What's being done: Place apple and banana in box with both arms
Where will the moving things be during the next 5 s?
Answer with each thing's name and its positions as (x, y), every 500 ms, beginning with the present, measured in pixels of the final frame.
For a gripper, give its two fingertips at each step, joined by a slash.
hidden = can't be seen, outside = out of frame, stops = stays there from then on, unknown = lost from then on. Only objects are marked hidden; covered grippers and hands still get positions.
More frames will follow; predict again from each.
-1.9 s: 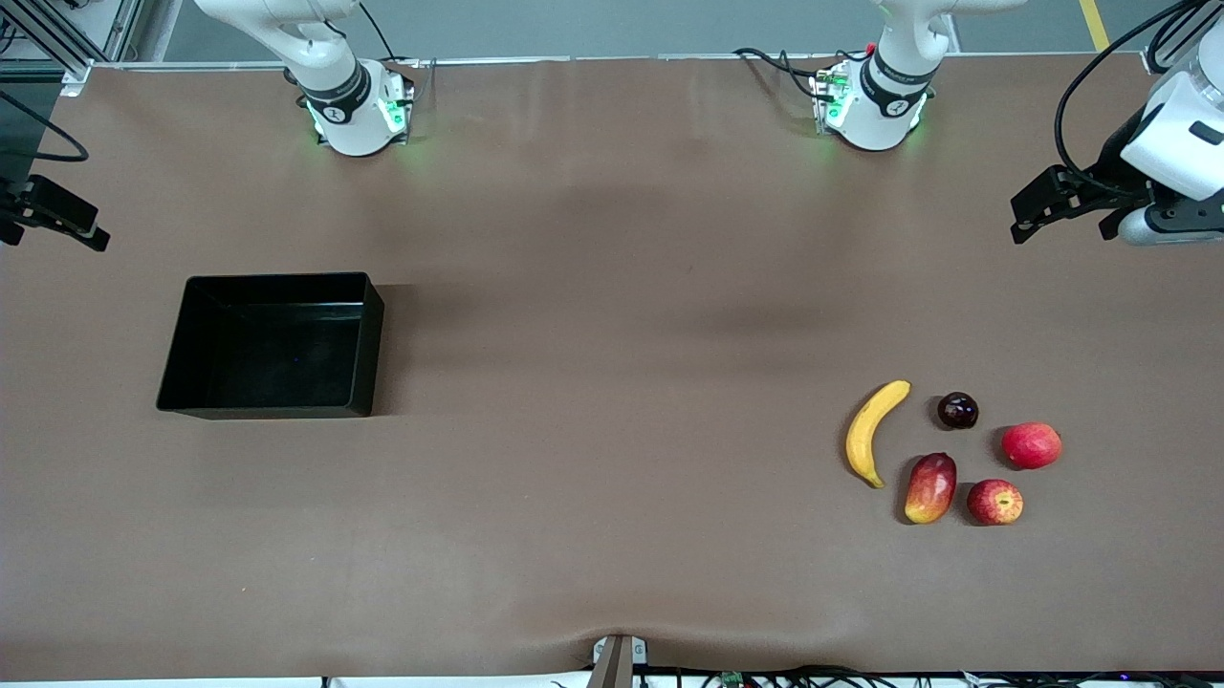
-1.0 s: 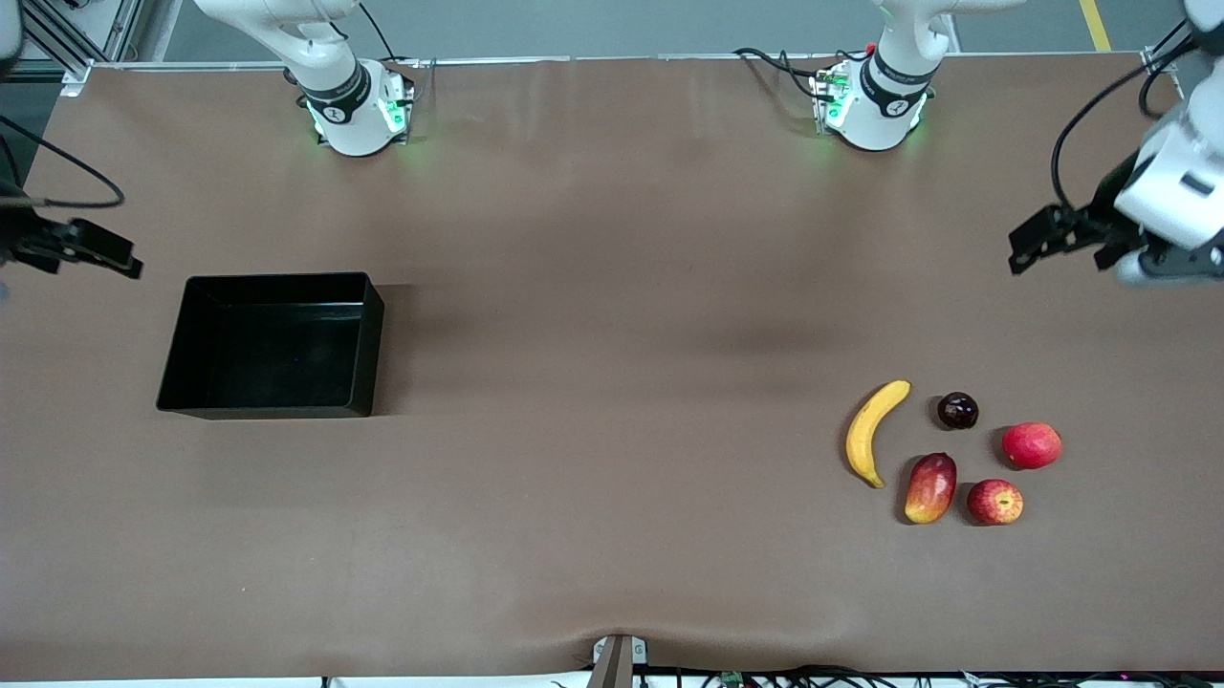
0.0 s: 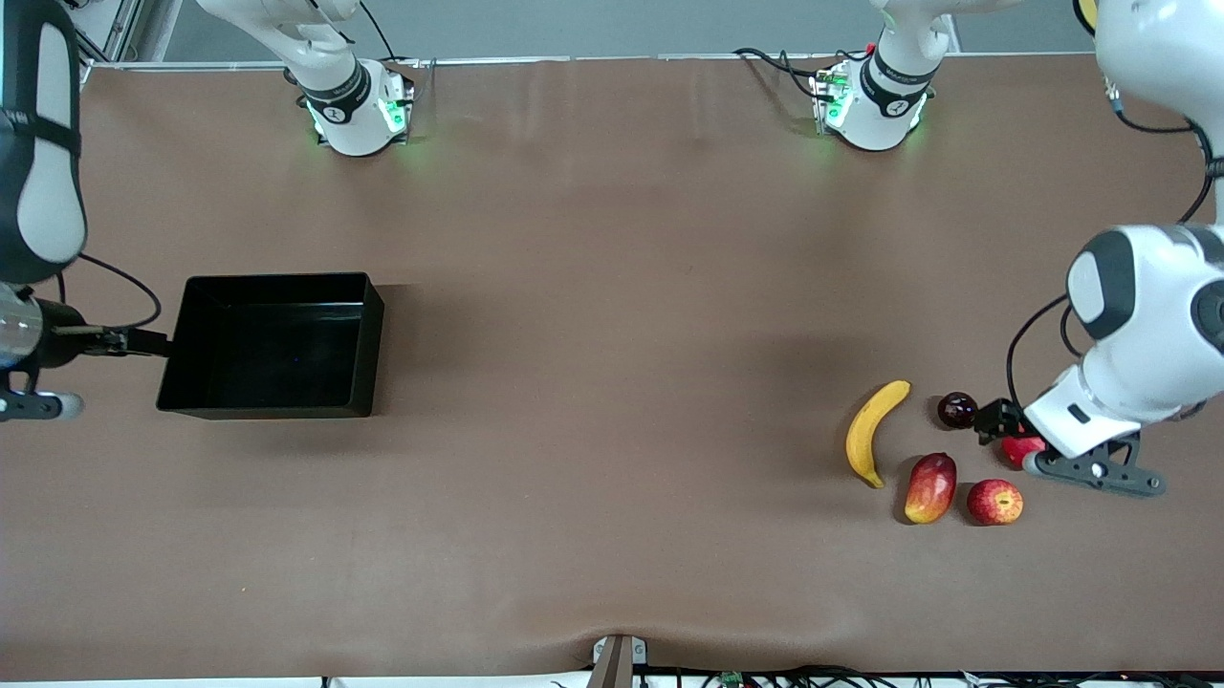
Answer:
black box: (272, 346) (272, 346) (272, 346) (272, 342) (274, 336) (304, 343) (410, 331) (516, 319) (599, 328) (635, 344) (637, 349)
red-yellow apple: (994, 503) (994, 503) (994, 503) (994, 503) (996, 506) (1007, 508) (1009, 488) (1011, 467) (987, 433) (931, 391) (840, 354)
robot's left gripper: (984, 439)/(1053, 453) (986, 481)/(1049, 505) (974, 496)/(1033, 522) (967, 497)/(1024, 518) (973, 501)/(1013, 516) (996, 517)/(1040, 534) (1031, 505)/(1082, 525) (1013, 472)/(1065, 486) (960, 433)/(1010, 441) (915, 392)/(963, 394) (814, 354)/(859, 354)
robot's right gripper: (101, 348)/(167, 349) (106, 377)/(163, 372) (129, 369)/(180, 364) (169, 357)/(186, 355) (176, 354)/(180, 353) (186, 354)/(189, 354) (271, 338)/(274, 338) (406, 317)/(409, 317) (511, 324)/(514, 325) (544, 340)/(547, 340) (524, 344)/(552, 346)

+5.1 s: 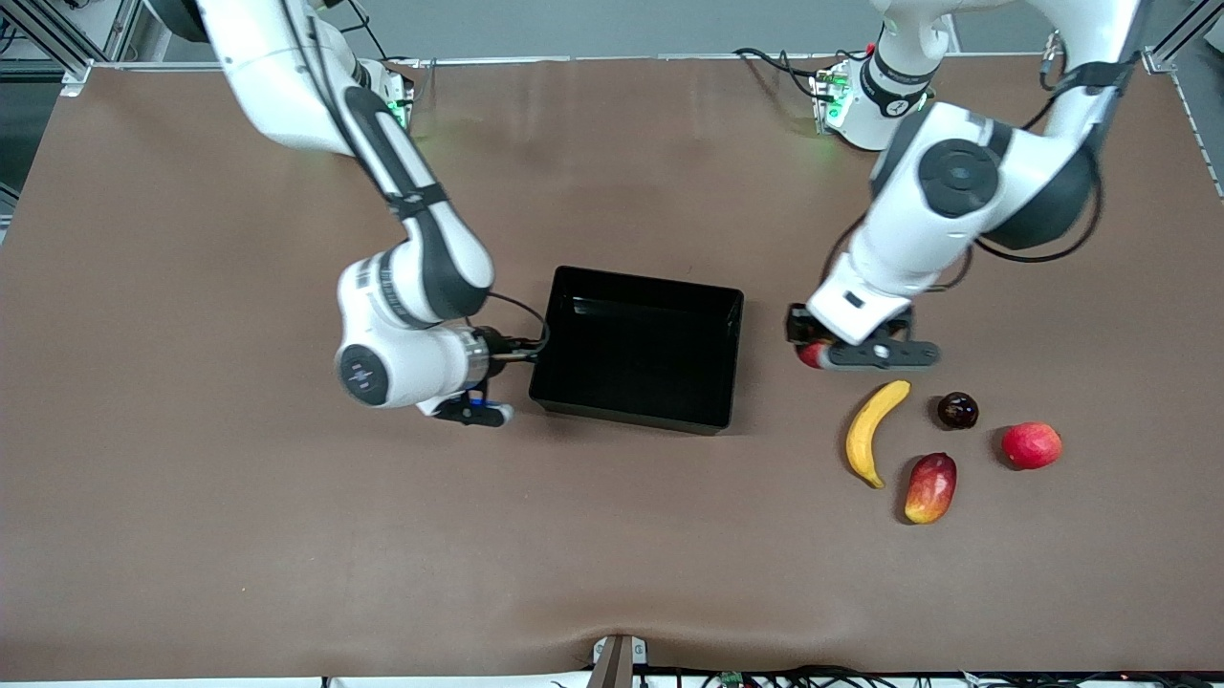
red-yellow apple: (822, 348) hidden hidden hidden hidden hidden hidden (687, 340) stops
robot's left gripper: (798, 348)/(843, 348) (708, 329)/(750, 326) (673, 334)/(710, 331) (671, 337)/(707, 336) (672, 344)/(708, 344) (668, 344)/(703, 344) (660, 344)/(710, 344) (667, 356)/(721, 353) (713, 377)/(773, 373) (806, 403)/(867, 413) (837, 405)/(895, 423)
robot's right gripper: (511, 340)/(546, 343) (396, 340)/(449, 344) (272, 379)/(327, 388) (162, 385)/(227, 390) (93, 384)/(163, 385) (70, 330)/(140, 323) (92, 293)/(160, 287) (68, 288)/(144, 282) (43, 277)/(123, 271) (19, 254)/(102, 249) (27, 250)/(108, 251)

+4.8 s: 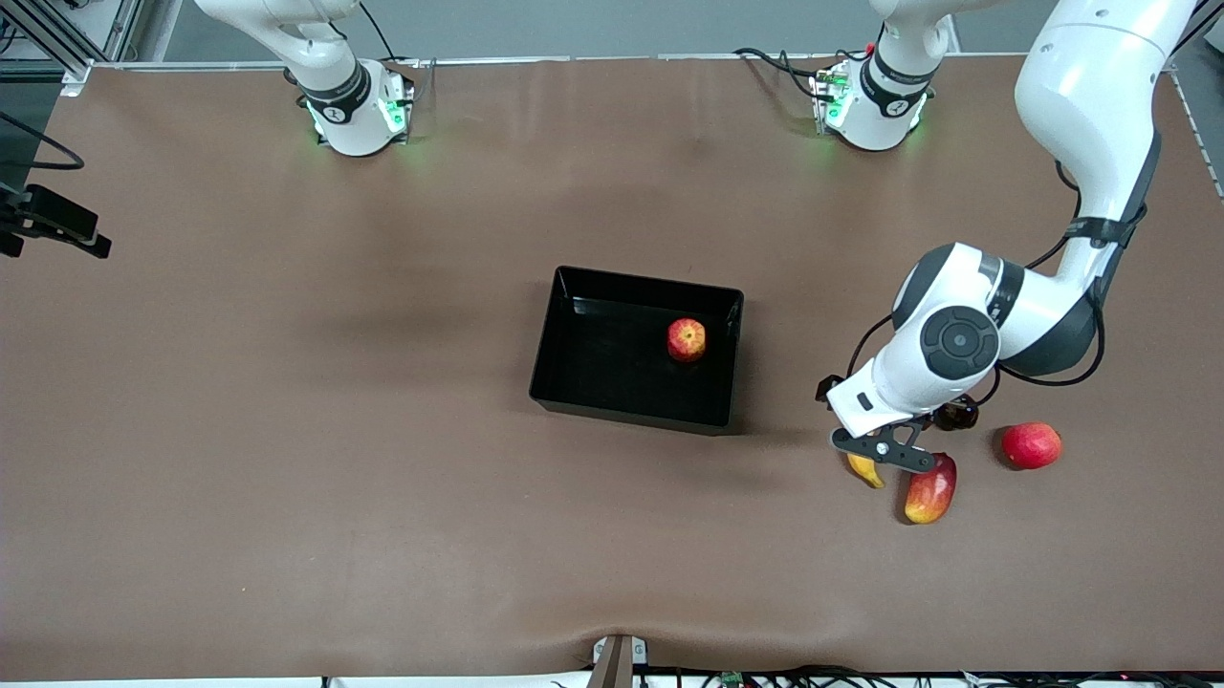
yellow banana: (872, 432) (872, 432) (872, 432) (866, 429) (826, 415) (773, 396) (694, 363) (642, 344) (618, 340) (611, 345) (612, 349)
robot's left gripper: (833, 405)/(891, 421) (840, 412)/(895, 430) (838, 413)/(888, 432) (841, 416)/(871, 428) (821, 415)/(840, 423) (752, 385)/(772, 393) (663, 350)/(684, 356) (617, 340)/(638, 344) (597, 340)/(617, 343) (590, 344)/(609, 347) (593, 351)/(611, 354)

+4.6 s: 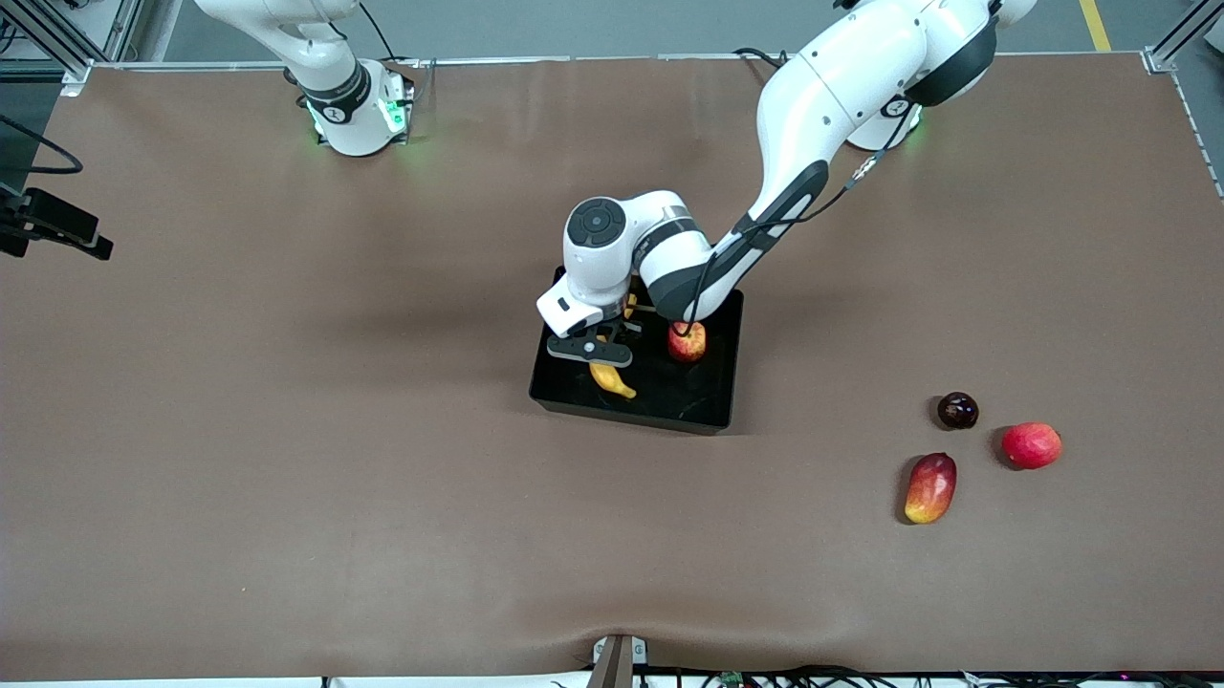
robot's left gripper: (590, 346)/(609, 349) (594, 353)/(612, 355) (592, 359)/(626, 364) (600, 376)/(654, 380) (683, 382)/(748, 383) (805, 392)/(877, 384) (909, 368)/(989, 363) (960, 347)/(1045, 344) (990, 284)/(1075, 282) (1006, 245)/(1092, 243) (1011, 223)/(1097, 220)

